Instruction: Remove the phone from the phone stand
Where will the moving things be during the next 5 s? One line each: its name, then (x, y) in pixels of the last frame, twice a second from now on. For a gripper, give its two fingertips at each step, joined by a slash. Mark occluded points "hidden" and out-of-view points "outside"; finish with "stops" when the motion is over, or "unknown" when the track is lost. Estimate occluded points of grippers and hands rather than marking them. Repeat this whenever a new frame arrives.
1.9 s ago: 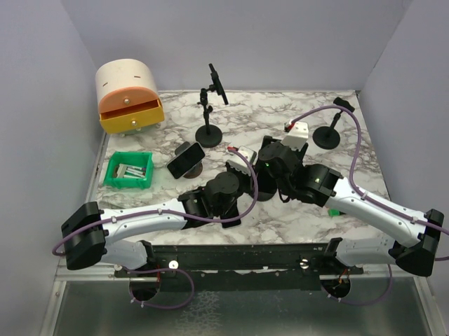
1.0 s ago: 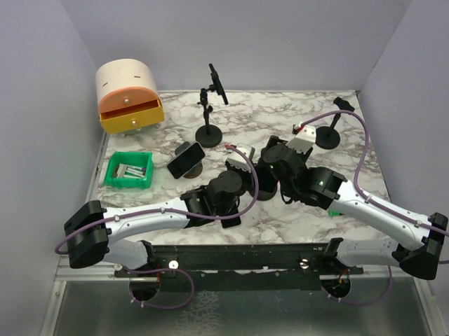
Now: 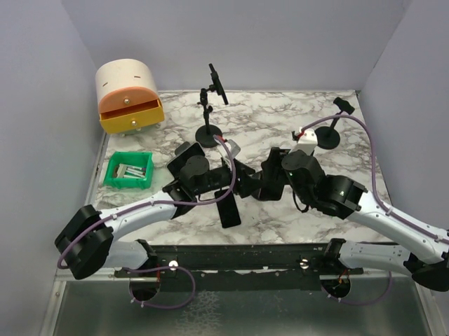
black phone with purple edge: (272, 182) (272, 183) (272, 185) (272, 186) (270, 185) (269, 186) (269, 186) (269, 187) (268, 188) stops
short black round-base phone stand: (265, 178) (265, 178) (263, 179) (262, 179) (261, 179) (261, 180) (260, 180) (260, 181) (259, 182) (256, 184) (260, 187)
robot's left gripper: (256, 172)/(265, 182) (264, 177)/(266, 180) (265, 178)/(266, 179) (263, 177)/(265, 179) (262, 176)/(263, 177) (260, 177)/(261, 179) (258, 177)/(262, 183) (261, 183)/(264, 189) (259, 185)/(259, 186) (255, 182)/(255, 183) (254, 179)/(254, 180)
robot's right gripper: (264, 163)/(286, 163) (263, 165)/(283, 164) (262, 165)/(283, 164) (258, 168)/(283, 166) (257, 169)/(283, 168) (257, 167)/(277, 166) stops

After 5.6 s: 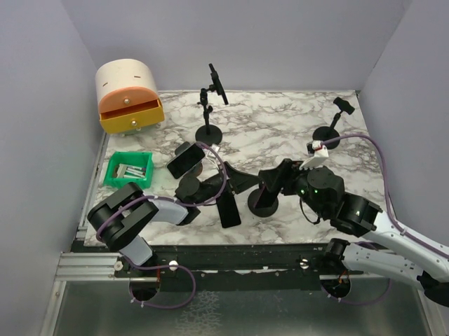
black phone with purple edge: (268, 192) (263, 187) (255, 187) (244, 187) (232, 187) (221, 188) (208, 200) (204, 212) (208, 213) stops
robot's left gripper: (261, 176)/(261, 176) (258, 172)/(263, 173) (226, 165)/(237, 176) (234, 174)/(244, 186) (240, 186)/(242, 189) (227, 193)/(227, 193) (204, 211)/(205, 211) (208, 216)/(208, 216) (201, 219)/(212, 216) (191, 207)/(212, 203) (177, 174)/(203, 174)
robot's right gripper: (262, 171)/(280, 171) (259, 165)/(276, 164) (250, 160)/(267, 157) (234, 161)/(251, 158) (226, 163)/(243, 162) (222, 165)/(245, 163) (241, 166)/(262, 159) (247, 167)/(267, 159) (247, 167)/(268, 160) (252, 170)/(272, 163) (252, 176)/(273, 168)

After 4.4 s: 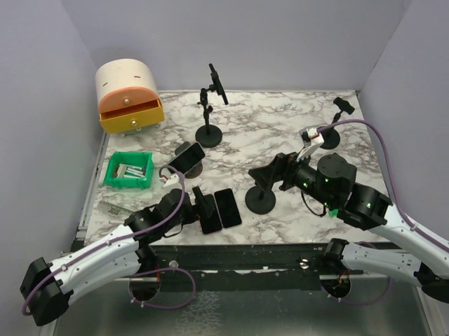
short black round-base phone stand: (262, 189) (262, 189) (262, 189) (262, 189) (262, 189) (262, 189) (262, 189) (262, 189) (262, 189) (263, 189) (286, 150)
black phone with silver edge: (186, 160) (186, 160) (186, 160) (186, 160) (187, 160) (187, 157) (186, 152) (206, 148) (210, 155) (211, 159) (218, 162)
robot's left gripper: (192, 213)/(212, 208) (180, 180)/(205, 179) (156, 162)/(181, 158) (166, 168)/(184, 162) (173, 169)/(181, 166) (178, 165)/(179, 165) (175, 158)/(177, 158) (197, 154)/(198, 155) (196, 162)/(197, 162) (197, 165)/(198, 166) (203, 167)/(204, 167)
robot's right gripper: (250, 170)/(271, 163) (253, 174)/(273, 166) (248, 177)/(268, 169) (245, 176)/(265, 166) (245, 176)/(265, 165) (245, 176)/(265, 165) (245, 176)/(265, 164) (263, 174)/(285, 162) (262, 182)/(285, 175) (262, 180)/(281, 176) (282, 135)/(305, 136)

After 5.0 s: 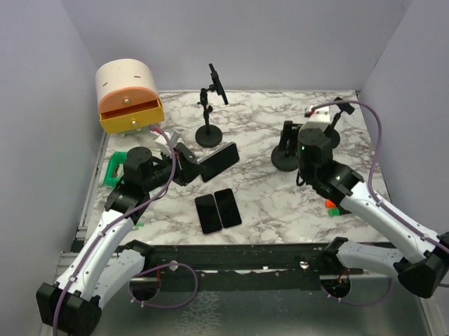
short black round-base phone stand: (288, 147) (304, 131) stops
black phone with silver edge: (219, 162) (228, 173) (229, 181) (233, 188) (243, 205) (246, 211) (249, 210) (258, 209) stops
robot's left gripper: (204, 167)/(205, 168) (213, 178)/(214, 178) (216, 183)/(217, 184) (217, 187)/(218, 187) (227, 204)/(227, 205) (227, 209)/(227, 211) (228, 207)/(228, 208) (204, 174)/(218, 195) (190, 170)/(208, 184) stops
robot's right gripper: (285, 131)/(308, 133) (299, 110)/(320, 114) (297, 109)/(320, 114) (310, 104)/(336, 111) (261, 161)/(271, 143) (249, 203)/(250, 185) (244, 218)/(244, 210) (250, 199)/(255, 193) (254, 192)/(261, 191) (260, 193)/(267, 194) (267, 203)/(267, 203)

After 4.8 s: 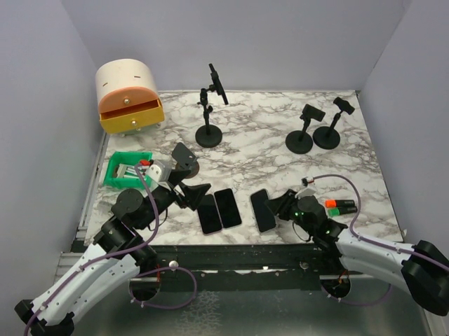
black phone with silver edge: (263, 211) (257, 208) (251, 204) stops
tall black jointed phone stand: (208, 116) (208, 116) (208, 116) (208, 116) (208, 116) (208, 116) (212, 117) (224, 127) (233, 138) (241, 148) (245, 153)
slim black phone: (219, 84) (219, 84) (219, 84) (219, 84) (219, 84) (219, 84) (223, 85) (237, 99) (248, 111) (259, 124) (263, 133)
robot's left gripper: (193, 171)/(210, 184) (193, 172)/(211, 184) (194, 172)/(211, 184) (197, 162)/(218, 170) (185, 122)/(207, 120) (194, 102)/(210, 102) (205, 100)/(213, 101) (230, 113)/(235, 116) (248, 126)/(250, 131) (250, 129)/(252, 135) (249, 131)/(252, 138)
robot's right gripper: (266, 201)/(269, 202) (263, 202)/(264, 202) (254, 195)/(257, 197) (258, 196)/(270, 200) (272, 180)/(285, 180) (279, 175)/(292, 172) (286, 173)/(299, 169) (288, 174)/(302, 169) (282, 180)/(296, 173) (269, 163)/(288, 157) (266, 131)/(288, 129)

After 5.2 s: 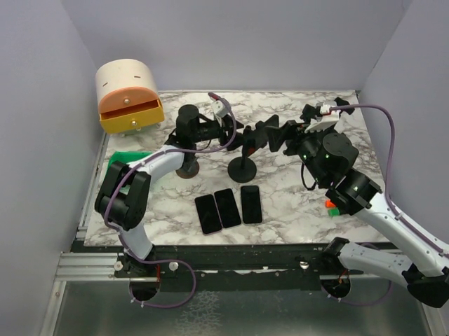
robot's left gripper: (244, 126)/(250, 138) (205, 115)/(225, 128) (236, 129)/(251, 147) (242, 132)/(252, 142) (249, 137)/(250, 139) (247, 140)/(248, 141) (246, 140)/(247, 141) stops
robot's right gripper: (267, 127)/(289, 125) (276, 126)/(297, 124) (269, 134)/(287, 136) (272, 138)/(287, 144) (269, 143)/(283, 151) (271, 134)/(280, 149) (269, 122)/(273, 135) (265, 119)/(269, 133) (268, 127)/(275, 139) (267, 123)/(273, 134) (263, 119)/(269, 130)

